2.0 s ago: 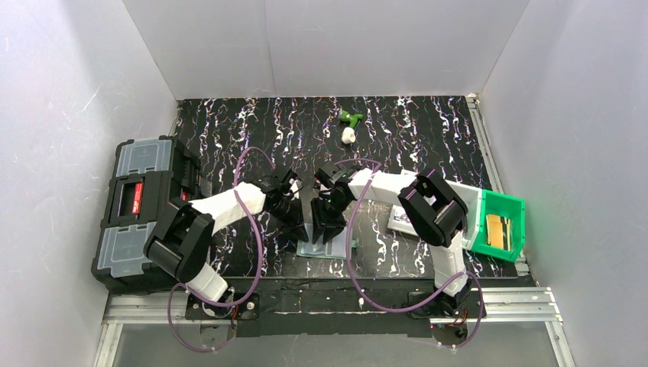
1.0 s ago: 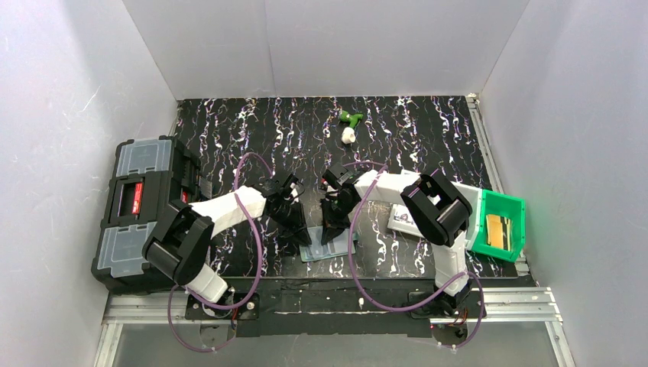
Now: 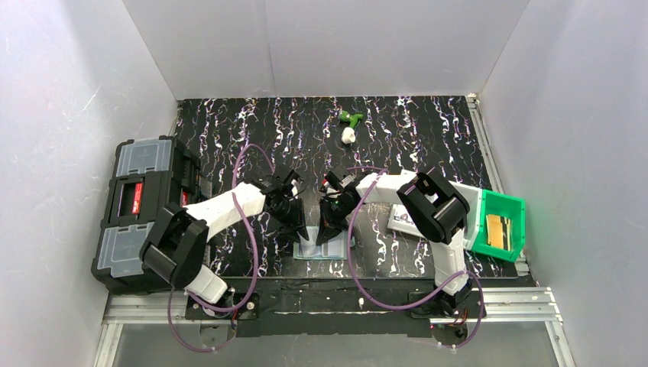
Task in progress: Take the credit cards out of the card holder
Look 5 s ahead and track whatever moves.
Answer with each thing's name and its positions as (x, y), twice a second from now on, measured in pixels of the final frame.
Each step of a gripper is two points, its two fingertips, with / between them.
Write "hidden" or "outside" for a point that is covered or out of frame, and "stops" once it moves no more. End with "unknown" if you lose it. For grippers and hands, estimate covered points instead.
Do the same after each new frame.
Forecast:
robot's left gripper: (303, 241)/(309, 240) (305, 246)/(311, 245) (310, 244)/(310, 244) (309, 240)/(309, 240) (320, 232)/(322, 231) (330, 232)/(339, 230) (326, 225)/(341, 221) (304, 226)/(305, 225) (300, 237)/(300, 237) stops
robot's right gripper: (317, 244)/(317, 244) (317, 244)/(317, 244) (317, 243)/(317, 243) (307, 225)/(319, 227) (325, 208)/(341, 212) (340, 211)/(361, 216) (337, 214)/(357, 218) (319, 229)/(328, 231) (315, 236)/(322, 238) stops

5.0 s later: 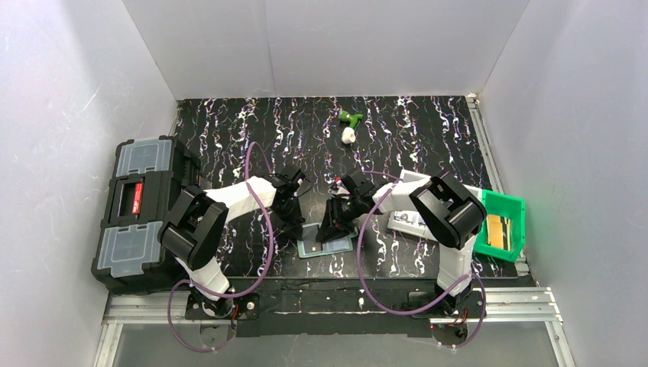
black credit card: (312, 240) (313, 239) (314, 238) (316, 236) (323, 234) (329, 228) (334, 220) (354, 209) (384, 207) (418, 212) (453, 216)
robot's left gripper: (303, 240)/(303, 240) (304, 240)/(304, 240) (304, 242)/(304, 242) (304, 242)/(304, 242) (304, 242)/(304, 242) (304, 239)/(304, 239) (300, 221)/(318, 216) (293, 215)/(320, 209) (298, 213)/(323, 209) (303, 211)/(328, 207) (304, 211)/(329, 207)
robot's right gripper: (316, 238)/(322, 241) (317, 237)/(319, 239) (318, 234)/(319, 236) (320, 233)/(320, 233) (328, 232)/(328, 232) (334, 227)/(334, 227) (336, 217)/(336, 217) (356, 207)/(356, 207) (409, 208)/(409, 208) (466, 216)/(466, 216) (469, 209)/(469, 209)

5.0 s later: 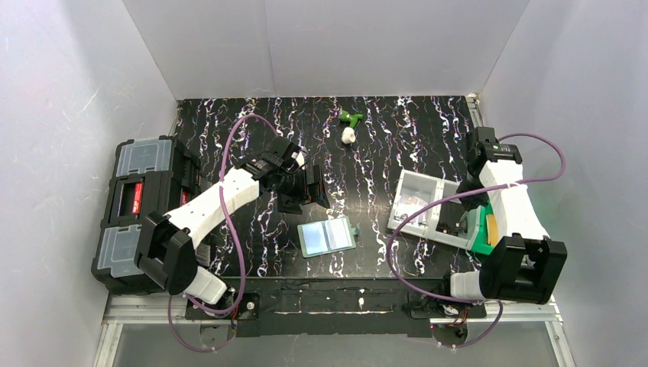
robot's left gripper: (304, 211)/(329, 207) (305, 210)/(330, 207) (304, 213)/(329, 209) (301, 214)/(327, 210) (294, 227)/(319, 223) (305, 233)/(307, 232) (306, 242)/(306, 242) (306, 242)/(306, 242) (306, 242)/(306, 242) (311, 236)/(313, 235) (322, 235)/(323, 235)
robot's right gripper: (469, 209)/(469, 209) (461, 205)/(466, 207) (451, 196)/(468, 206) (440, 182)/(467, 201) (378, 186)/(406, 195) (336, 223)/(350, 224) (343, 232)/(345, 232) (345, 235)/(346, 235) (332, 244)/(332, 244) (326, 243)/(326, 243) (324, 241)/(324, 242)

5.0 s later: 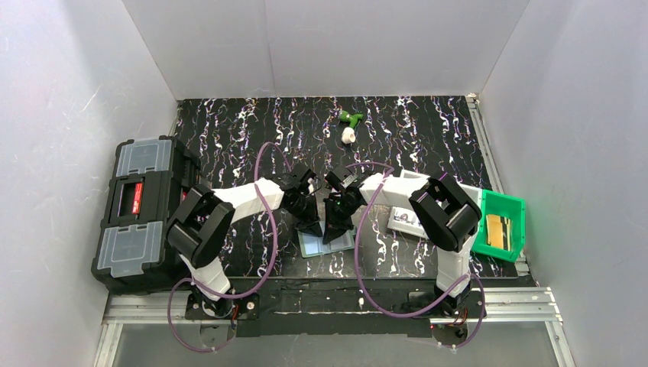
white credit card: hidden hidden hidden hidden hidden (306, 234) (308, 234) (309, 234) (310, 233) (314, 233) (328, 230)
robot's left gripper: (322, 235)/(323, 235) (322, 237)/(322, 237) (322, 237)/(322, 237) (310, 233)/(313, 232) (298, 230)/(300, 229) (289, 227)/(291, 226) (299, 233)/(300, 232) stops
robot's right gripper: (324, 241)/(324, 242) (334, 224)/(343, 227) (333, 232)/(341, 235) (336, 232)/(336, 232) (326, 225)/(327, 225) (300, 227)/(308, 228) (313, 227)/(320, 229) (313, 232)/(318, 234) (311, 233)/(314, 234) (319, 233)/(319, 233) (332, 227)/(332, 227)

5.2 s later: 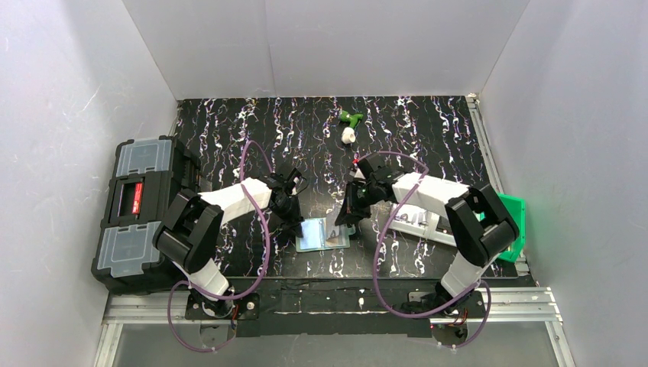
white credit card: (334, 229) (347, 212) (399, 201) (417, 211) stops
robot's left gripper: (302, 235)/(302, 235) (296, 208)/(322, 204) (298, 208)/(324, 205) (299, 209)/(325, 206) (299, 210)/(324, 206) (299, 210)/(324, 206) (293, 218)/(319, 213) (286, 229)/(313, 224) (288, 231)/(311, 226) (296, 234)/(305, 231) (301, 236)/(304, 235)
robot's right gripper: (336, 223)/(336, 223) (350, 211)/(350, 211) (410, 198)/(410, 198) (415, 202)/(415, 202) (412, 199)/(422, 208) (413, 191)/(435, 209) (402, 193)/(427, 208) (355, 217)/(380, 223) (330, 227)/(351, 228) (328, 231)/(345, 232) (326, 234)/(344, 235)

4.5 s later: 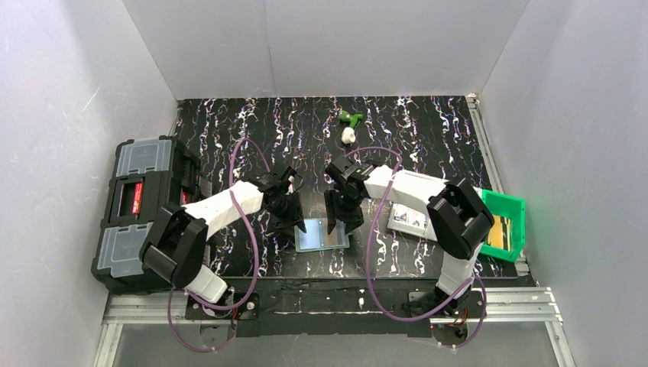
gold credit card with dark stripe: (333, 232) (333, 233) (331, 233) (327, 233) (325, 233) (324, 234) (323, 234) (322, 235) stops
robot's left gripper: (296, 234)/(305, 231) (301, 236)/(304, 235) (301, 236)/(303, 236) (301, 236)/(302, 236) (289, 237)/(298, 235) (299, 219)/(305, 218) (312, 235)/(317, 233) (317, 235)/(319, 234) (314, 237)/(317, 235) stops
robot's right gripper: (328, 232)/(345, 232) (326, 234)/(344, 236) (324, 230)/(341, 238) (318, 224)/(334, 233) (325, 227)/(339, 233) (329, 228)/(334, 229) (334, 233)/(335, 233) (330, 235)/(330, 235) stops

